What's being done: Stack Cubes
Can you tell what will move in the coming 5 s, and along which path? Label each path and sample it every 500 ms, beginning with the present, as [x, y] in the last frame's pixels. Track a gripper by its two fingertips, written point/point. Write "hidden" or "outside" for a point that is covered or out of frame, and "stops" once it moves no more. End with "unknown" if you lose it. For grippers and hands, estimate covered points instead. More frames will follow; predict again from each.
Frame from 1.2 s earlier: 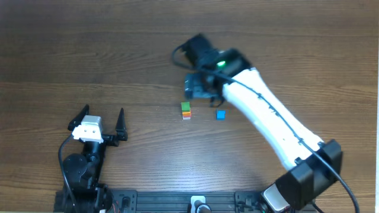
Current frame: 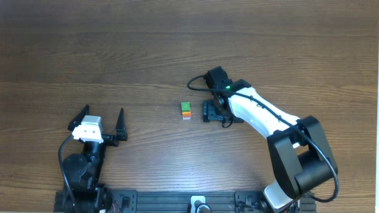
robot's right gripper: [209, 117]/[230, 117] [214, 116]/[225, 116] [219, 115]/[222, 115] [210, 92]/[214, 91] [189, 102]/[193, 101] [184, 106]/[188, 106] [183, 106]/[187, 106] [183, 106]/[187, 106] [183, 106]/[186, 106] [179, 106]/[190, 106] [171, 105]/[200, 104]

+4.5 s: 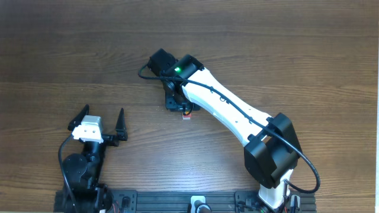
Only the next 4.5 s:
robot's right gripper: [179, 106]/[190, 106] [171, 105]/[200, 104] [202, 71]/[233, 72] [249, 66]/[281, 71] [263, 92]/[295, 97] [263, 108]/[295, 109] [259, 110]/[291, 110] stops

